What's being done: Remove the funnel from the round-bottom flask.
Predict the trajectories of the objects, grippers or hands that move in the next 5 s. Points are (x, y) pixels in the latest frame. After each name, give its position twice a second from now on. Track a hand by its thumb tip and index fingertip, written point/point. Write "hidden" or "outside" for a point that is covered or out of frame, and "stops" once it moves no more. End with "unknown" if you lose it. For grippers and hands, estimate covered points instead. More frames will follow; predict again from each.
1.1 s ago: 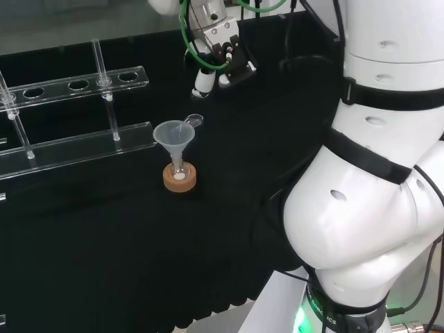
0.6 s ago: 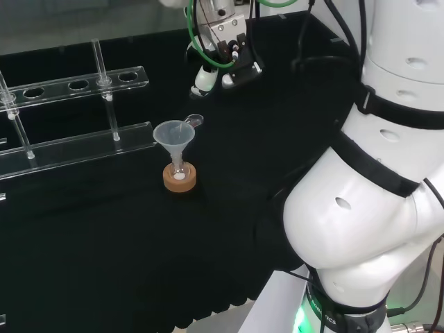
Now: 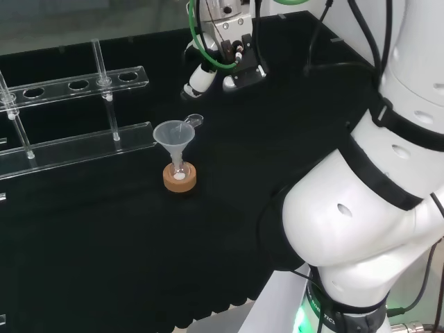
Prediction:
translucent plastic funnel: (176, 139) (176, 139) (176, 139) (176, 139) (176, 139) (176, 139) (176, 139) (178, 139) (183, 136) (179, 131) (174, 125)
robot hand: (185, 96)/(228, 84) (172, 116)/(216, 98) (158, 136)/(203, 112) (159, 142)/(200, 120) (158, 148)/(196, 129) (161, 154)/(196, 136) (163, 158)/(198, 140) (168, 160)/(200, 143) (167, 153)/(198, 140) (163, 147)/(194, 133) (158, 140)/(187, 125)

